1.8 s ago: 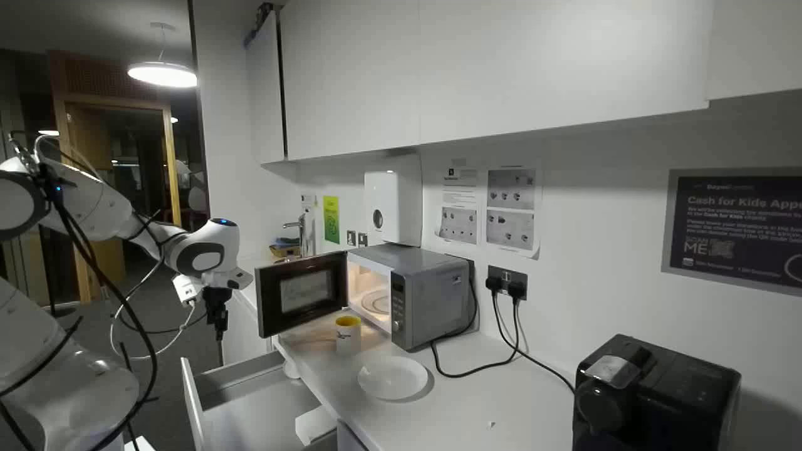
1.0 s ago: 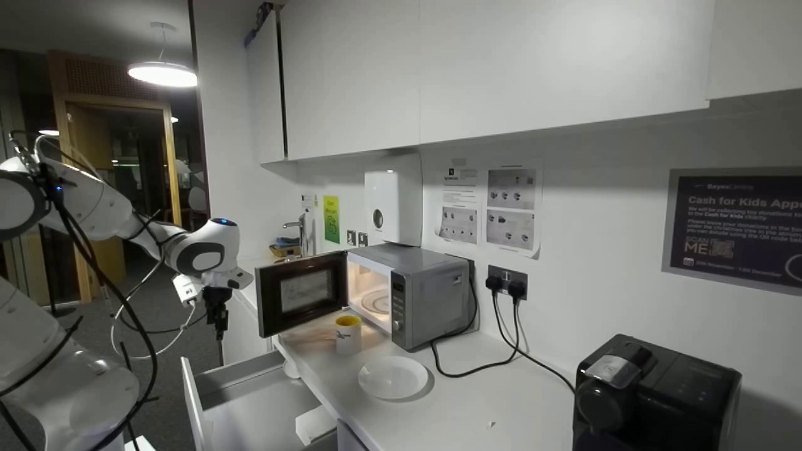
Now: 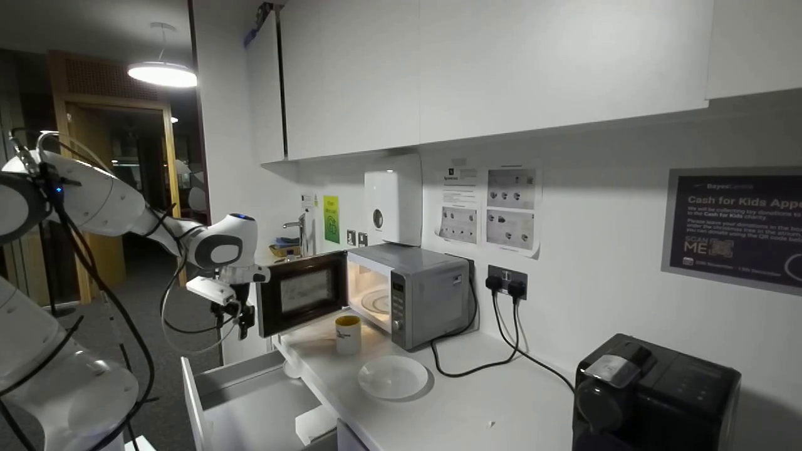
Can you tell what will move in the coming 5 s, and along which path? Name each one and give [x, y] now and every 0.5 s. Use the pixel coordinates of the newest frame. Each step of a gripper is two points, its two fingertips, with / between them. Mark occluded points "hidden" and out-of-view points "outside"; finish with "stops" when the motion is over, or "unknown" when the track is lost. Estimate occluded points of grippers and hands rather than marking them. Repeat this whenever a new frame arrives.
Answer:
gripper: [242, 339]/[221, 329] [244, 340]/[221, 330] [264, 336]/[237, 333] [292, 324]/[264, 325] [311, 318]/[283, 323] [329, 311]/[302, 317] [341, 313]/[316, 320] stops

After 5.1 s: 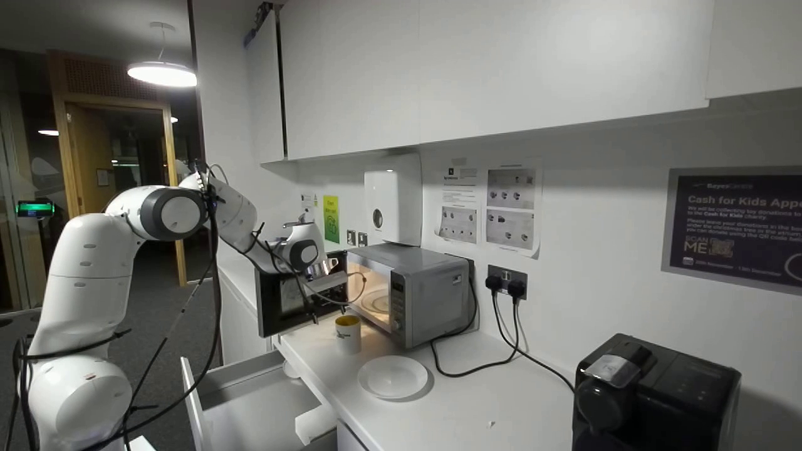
gripper: [343, 314]/[319, 324] [343, 318]/[319, 328] [339, 320]/[315, 330] [334, 321]/[309, 331] [329, 324]/[304, 334] [323, 327]/[297, 337] [320, 332]/[293, 342] [320, 336]/[292, 346] [315, 330]/[286, 338] [294, 323]/[268, 327] [279, 321]/[258, 321]

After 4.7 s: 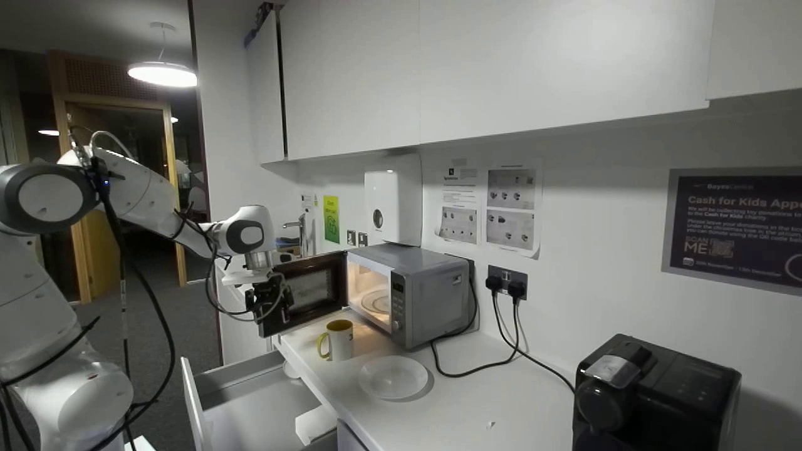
gripper: [287, 321]/[262, 323] [276, 324]/[257, 322] [281, 332]/[262, 330] [294, 339]/[275, 335] [297, 338]/[278, 334] [302, 335]/[283, 331] [313, 335]/[293, 331] [321, 339]/[302, 335] [329, 341]/[309, 338] [333, 339]/[313, 336] [333, 340]/[315, 335]

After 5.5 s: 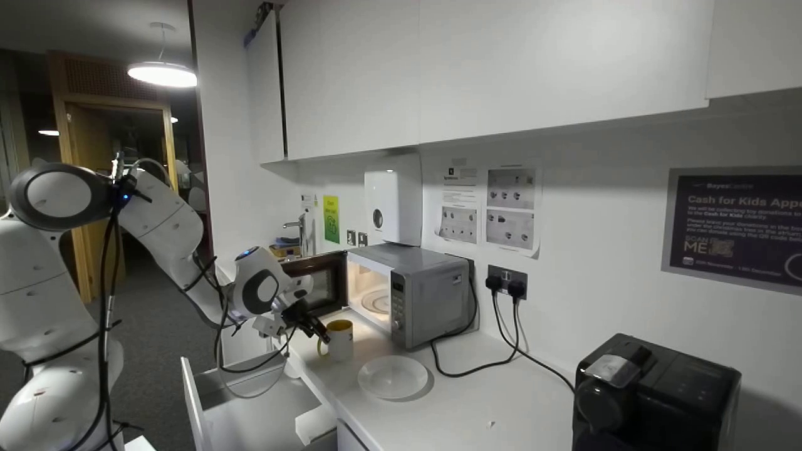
white and yellow mug: [338, 340] [338, 340] [336, 338] [336, 338] [339, 336] [345, 328] [349, 314] [350, 304] [352, 298] [356, 295] [360, 294]
gripper: [328, 341]/[313, 335] [328, 343]/[315, 338] [325, 343]/[321, 342] [324, 343]/[321, 342] [326, 342]/[323, 341] [333, 333]/[330, 332] [337, 318]/[334, 317] [340, 307]/[337, 306] [344, 301]/[340, 300] [347, 298]/[344, 298] [351, 298]/[348, 298]

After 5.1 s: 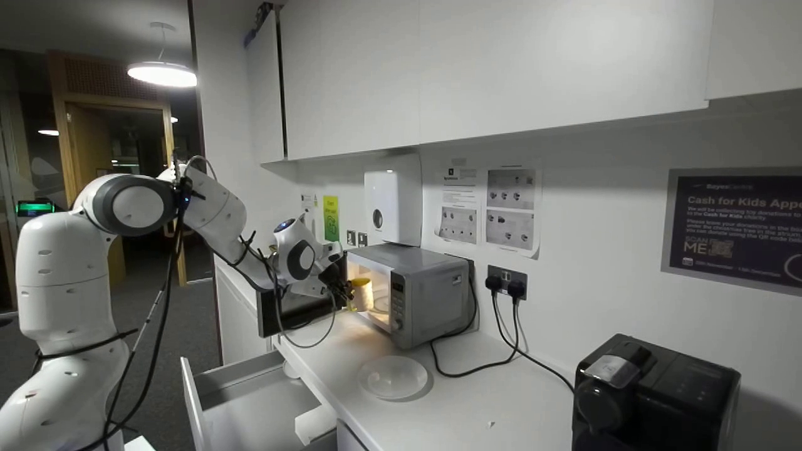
white and yellow mug: [361, 294] [366, 294] [366, 296] [366, 297] [365, 299] [366, 299] [371, 296] [374, 296] stops
gripper: [352, 299]/[349, 298] [358, 298]/[355, 297] [358, 298]/[355, 297] [358, 299]/[354, 299] [357, 303]/[354, 302] [358, 302]/[355, 302] [364, 299]/[361, 298] [367, 300]/[363, 299] [371, 296]/[367, 295] stops

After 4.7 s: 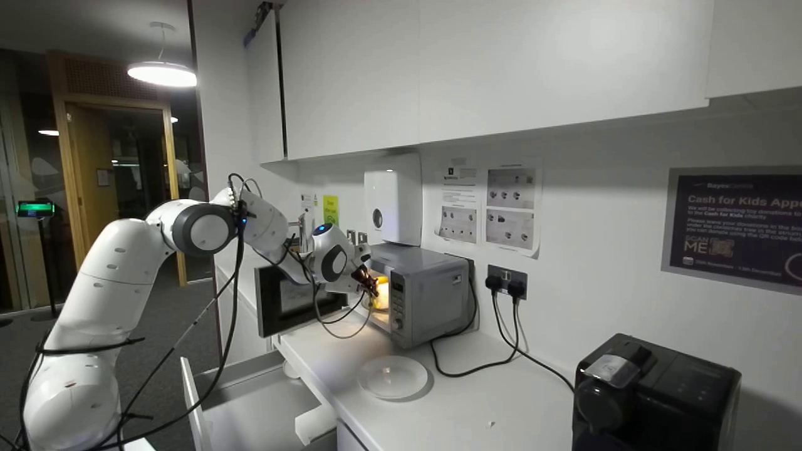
gripper: [377, 296]/[373, 296] [377, 296]/[373, 296] [378, 296]/[373, 295] [383, 290]/[368, 289] [380, 287]/[362, 287] [373, 288]/[355, 288] [365, 290]/[346, 290] [353, 293]/[334, 293] [343, 291]/[325, 292] [338, 282]/[321, 284] [337, 262]/[320, 265]

